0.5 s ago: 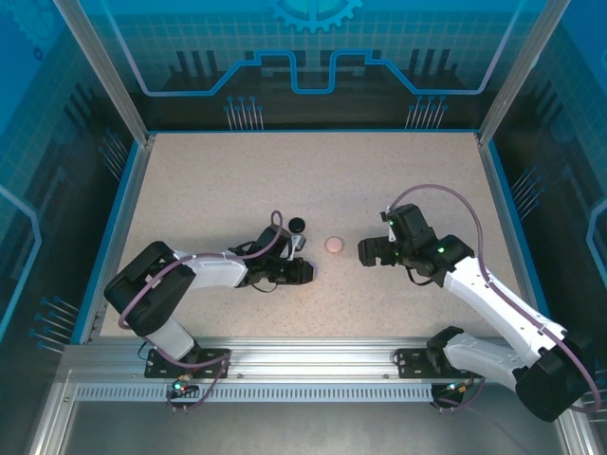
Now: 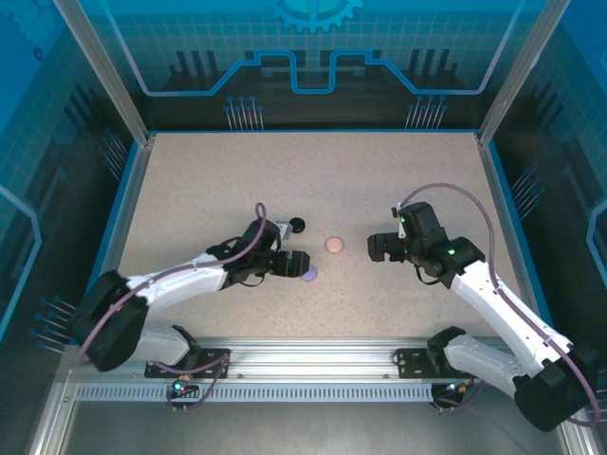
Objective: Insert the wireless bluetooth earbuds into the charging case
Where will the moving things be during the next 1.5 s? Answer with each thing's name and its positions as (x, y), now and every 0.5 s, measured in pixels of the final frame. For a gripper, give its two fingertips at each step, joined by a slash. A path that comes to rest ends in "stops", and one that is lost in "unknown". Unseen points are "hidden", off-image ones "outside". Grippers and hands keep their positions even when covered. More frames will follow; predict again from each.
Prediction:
robot's left gripper: (281, 260)/(305, 263) (199, 217)/(233, 215) (199, 222)/(232, 223) (200, 213)/(231, 214)
robot's right gripper: (375, 243)/(410, 240) (401, 237)/(436, 235) (393, 223)/(426, 218) (388, 213)/(419, 207)

